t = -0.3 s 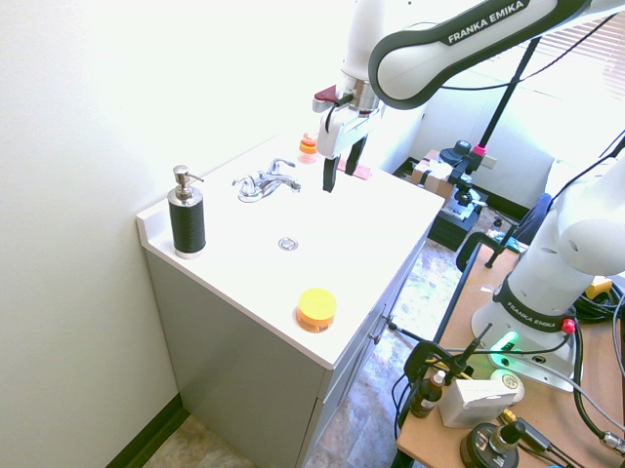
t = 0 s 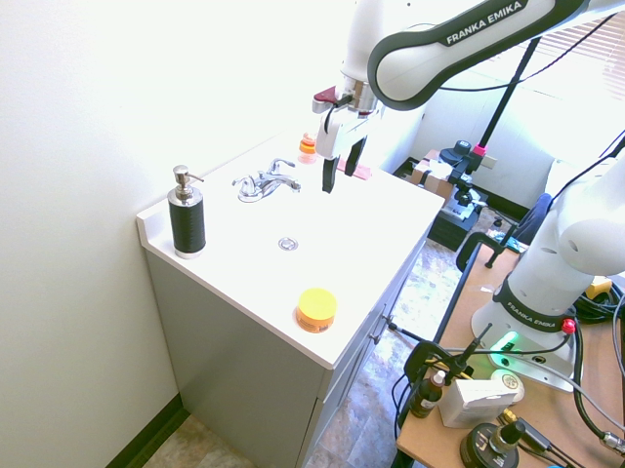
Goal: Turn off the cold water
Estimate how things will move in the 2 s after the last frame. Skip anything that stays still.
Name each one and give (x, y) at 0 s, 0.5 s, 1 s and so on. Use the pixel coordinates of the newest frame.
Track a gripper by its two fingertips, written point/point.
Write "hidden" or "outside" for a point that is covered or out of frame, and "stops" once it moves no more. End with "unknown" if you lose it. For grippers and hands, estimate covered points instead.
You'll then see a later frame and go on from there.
robot gripper: (327, 191)/(349, 175) (303, 174)/(328, 160) (284, 163)/(311, 150) (284, 168)/(311, 156) (289, 169)/(315, 157)

